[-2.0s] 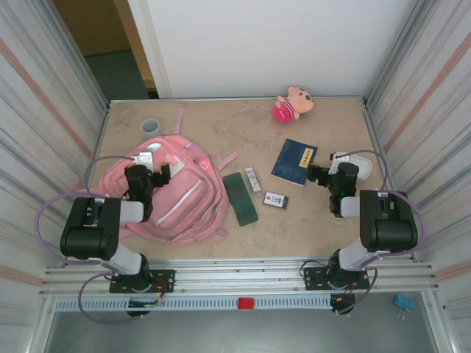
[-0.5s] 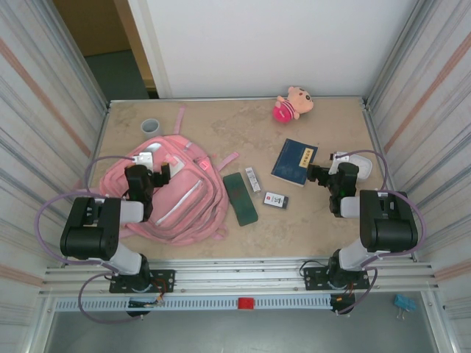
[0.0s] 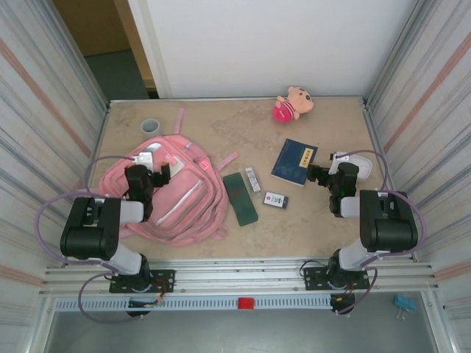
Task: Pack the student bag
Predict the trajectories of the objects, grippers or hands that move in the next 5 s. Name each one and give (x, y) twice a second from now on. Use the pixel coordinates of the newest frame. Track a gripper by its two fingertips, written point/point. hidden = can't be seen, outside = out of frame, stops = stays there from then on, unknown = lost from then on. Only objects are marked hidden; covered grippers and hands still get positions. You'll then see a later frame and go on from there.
pink backpack: (168, 190) (168, 190) (168, 190) (173, 190) (190, 186) (215, 185) (219, 185) (219, 185) (215, 178) (213, 187) (210, 193)
dark green pencil case: (241, 199) (241, 199) (241, 199) (244, 200) (258, 204) (275, 216) (279, 217) stops
slim white labelled box: (252, 180) (252, 180) (252, 180) (255, 179) (265, 176) (287, 184) (291, 186) stops
IC card in dark holder: (276, 200) (276, 200) (276, 200) (278, 201) (285, 203) (297, 210) stops
robot's left gripper: (136, 163)/(162, 161) (145, 160)/(171, 161) (149, 159)/(170, 152) (141, 196)/(155, 183) (167, 185)/(182, 178) (198, 176)/(216, 172) (210, 158)/(225, 171) (232, 192)/(236, 212) (235, 196)/(235, 196) (214, 188)/(214, 189) (206, 190)/(206, 191)
robot's right gripper: (314, 165)/(338, 167) (322, 138)/(348, 142) (255, 135)/(278, 133) (200, 181)/(216, 178) (220, 195)/(232, 194) (246, 200)/(260, 202) (271, 180)/(283, 182) (272, 192)/(284, 194) (274, 194)/(285, 197) (271, 192)/(281, 191) (265, 189)/(272, 186)

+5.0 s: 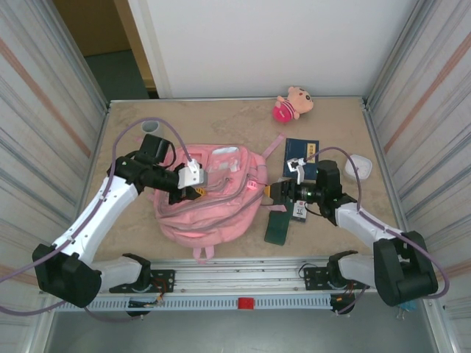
pink backpack: (210, 193) (210, 193) (210, 192) (212, 191) (213, 190) (214, 189) (214, 187) (216, 182) (217, 179) (219, 176) (223, 179)
robot's left gripper: (206, 190)/(206, 191) (205, 187)/(205, 188) (203, 184)/(203, 185) (203, 183)/(203, 184) (203, 182)/(204, 183) (202, 179)/(202, 180) (200, 176)/(200, 177) (204, 172)/(204, 173) (214, 168)/(214, 168) (225, 168)/(225, 168) (224, 174)/(224, 175)
robot's right gripper: (265, 189)/(272, 186) (263, 189)/(268, 186) (262, 188)/(265, 186) (261, 185)/(264, 183) (264, 183)/(265, 183) (264, 187)/(265, 186) (266, 187)/(267, 187) (262, 191)/(263, 191) (248, 205)/(248, 205) (233, 213)/(240, 211) (253, 197)/(264, 206)

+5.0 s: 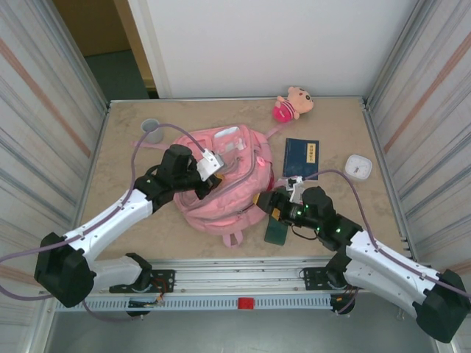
robot's left gripper: (223, 173)/(223, 174) (225, 174)/(228, 180) (221, 194)/(232, 203) (224, 205)/(236, 210) (227, 206)/(235, 208) (230, 206)/(231, 207) (221, 211)/(221, 211) (232, 208)/(242, 214) (236, 205)/(244, 209) (237, 208)/(238, 208) (228, 207)/(229, 207)
robot's right gripper: (254, 199)/(265, 207) (249, 190)/(251, 192) (242, 182)/(243, 182) (236, 183)/(237, 183) (233, 185)/(234, 185) (238, 185)/(239, 185) (255, 175)/(256, 176) (246, 180)/(247, 180) (245, 181)/(246, 181) (246, 181)/(246, 181) (258, 173)/(259, 174)

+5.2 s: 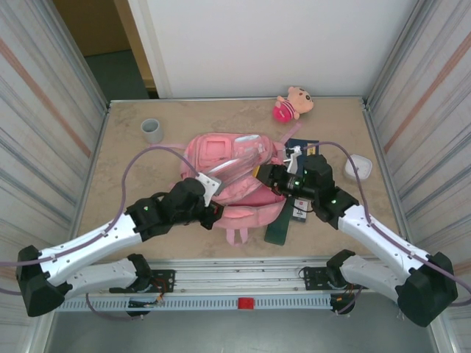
pink backpack: (233, 180) (229, 181) (227, 180) (228, 180) (229, 180) (233, 181) (236, 182) (239, 184) (241, 186) (241, 189) (239, 192)
robot's left gripper: (224, 206)/(224, 206) (227, 208)/(231, 211) (213, 212)/(222, 219) (218, 211)/(218, 211) (228, 217)/(228, 218) (211, 215)/(211, 215) (215, 212)/(215, 212) (202, 200)/(203, 200) (193, 185)/(193, 185) (187, 180)/(195, 181) (183, 165)/(199, 173)
robot's right gripper: (252, 172)/(257, 177) (238, 182)/(243, 186) (238, 179)/(242, 183) (241, 175)/(245, 179) (240, 182)/(247, 188) (255, 177)/(256, 178) (252, 183)/(258, 188) (266, 163)/(267, 165) (262, 149)/(262, 149) (261, 147)/(261, 147) (257, 150)/(257, 150)

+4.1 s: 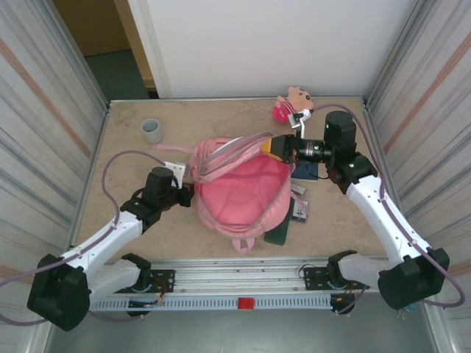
pink backpack: (241, 187) (240, 189) (239, 192) (236, 195) (218, 197) (193, 183) (188, 179) stops
robot's left gripper: (192, 183)/(192, 183) (186, 180)/(196, 181) (190, 163)/(208, 177) (226, 159)/(233, 171) (197, 166)/(200, 169) (156, 172)/(179, 184) (154, 175)/(179, 182) (194, 175)/(213, 179) (248, 157)/(263, 160) (271, 150)/(284, 151) (266, 156)/(279, 157)
robot's right gripper: (262, 147)/(262, 148) (261, 147)/(261, 147) (254, 152)/(254, 152) (247, 159)/(247, 159) (227, 169)/(227, 169) (210, 176)/(210, 177) (202, 195)/(210, 198) (246, 199)/(260, 203) (309, 166)/(324, 175) (310, 159)/(321, 166) (299, 169)/(314, 176)

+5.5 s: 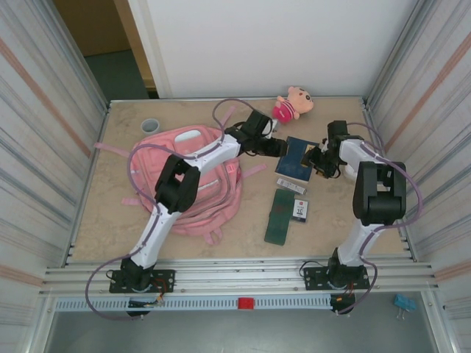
blue book with yellow label: (297, 160) (295, 159) (293, 159) (294, 158) (295, 157) (295, 156) (294, 155) (289, 144) (282, 132) (285, 138) (286, 140)
robot's left gripper: (275, 146)/(287, 148) (276, 157)/(288, 158) (275, 160)/(287, 160) (277, 157)/(287, 155) (279, 156)/(289, 152) (274, 158)/(284, 156) (282, 152)/(285, 151) (279, 148)/(281, 148) (255, 132)/(256, 133) (255, 145)/(256, 147) (256, 146)/(256, 148)
robot's right gripper: (305, 164)/(316, 172) (301, 172)/(307, 176) (300, 172)/(304, 175) (300, 172)/(304, 176) (298, 174)/(301, 176) (299, 174)/(300, 175) (298, 173)/(300, 175) (308, 148)/(317, 155) (311, 145)/(326, 149) (287, 162)/(295, 158) (288, 160)/(289, 159)

